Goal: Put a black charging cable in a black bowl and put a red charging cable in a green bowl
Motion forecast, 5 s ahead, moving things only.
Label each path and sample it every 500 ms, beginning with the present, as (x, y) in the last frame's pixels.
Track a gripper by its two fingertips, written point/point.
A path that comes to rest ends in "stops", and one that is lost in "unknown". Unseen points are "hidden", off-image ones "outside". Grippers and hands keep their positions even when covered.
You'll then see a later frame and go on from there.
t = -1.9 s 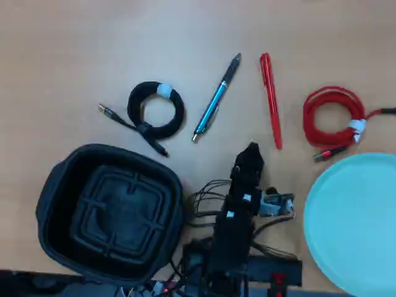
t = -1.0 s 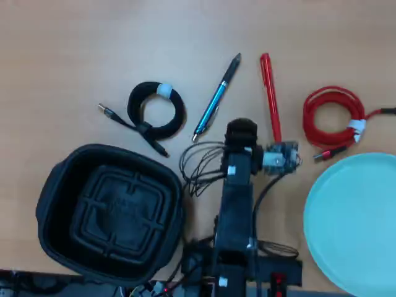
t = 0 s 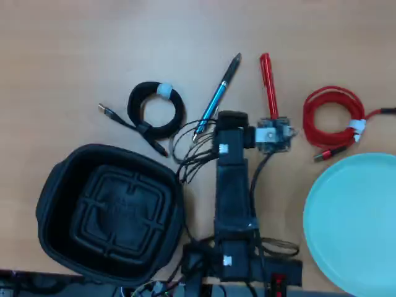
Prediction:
coiled black charging cable: (152, 114) (152, 114) (152, 114) (152, 114) (152, 114) (152, 113) (154, 110) (159, 103) (158, 90) (148, 97) (132, 144)
black robot gripper: (233, 123)/(233, 136) (193, 121)/(200, 137) (173, 119)/(183, 137) (154, 118)/(166, 136) (152, 117)/(165, 136) (156, 117)/(167, 135) (161, 120)/(168, 131) (166, 119)/(169, 124) (168, 108)/(171, 113) (162, 117)/(165, 121) (149, 158)/(153, 161)

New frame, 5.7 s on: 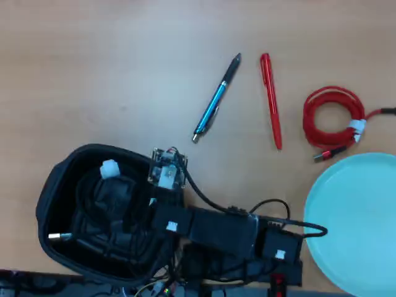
coiled black charging cable: (110, 212) (114, 206) (124, 212) (124, 214) (125, 216) (127, 217) stops
black robot gripper: (131, 216)/(136, 217) (132, 214)/(138, 215) (142, 216)/(148, 217) (145, 221)/(152, 221) (145, 224)/(156, 225) (134, 224)/(153, 226) (120, 191)/(138, 197) (122, 122)/(134, 136) (158, 91)/(165, 105) (233, 84)/(235, 97) (303, 99)/(296, 111)

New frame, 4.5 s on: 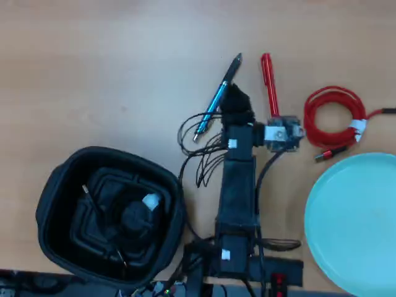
coiled red charging cable: (337, 120) (337, 120) (337, 120) (337, 120) (337, 120) (332, 124) (331, 119) (346, 99) (363, 134) (373, 200) (373, 210)
black robot gripper: (233, 84)/(235, 97) (303, 99)/(296, 111) (327, 104)/(315, 123) (326, 118)/(312, 137) (323, 120)/(310, 140) (318, 127)/(308, 140) (315, 129)/(312, 134) (328, 114)/(324, 119) (342, 146)/(337, 149) (350, 201)/(345, 203) (350, 211)/(344, 212)

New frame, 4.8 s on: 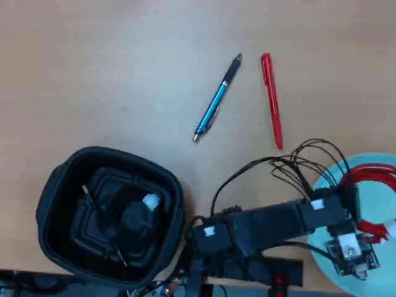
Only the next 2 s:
coiled red charging cable: (372, 204) (375, 219) (375, 226) (374, 225) (372, 223)
black robot gripper: (348, 205)/(342, 206) (353, 219)/(347, 220) (357, 225)/(347, 226) (363, 223)/(347, 224) (369, 220)/(351, 222)

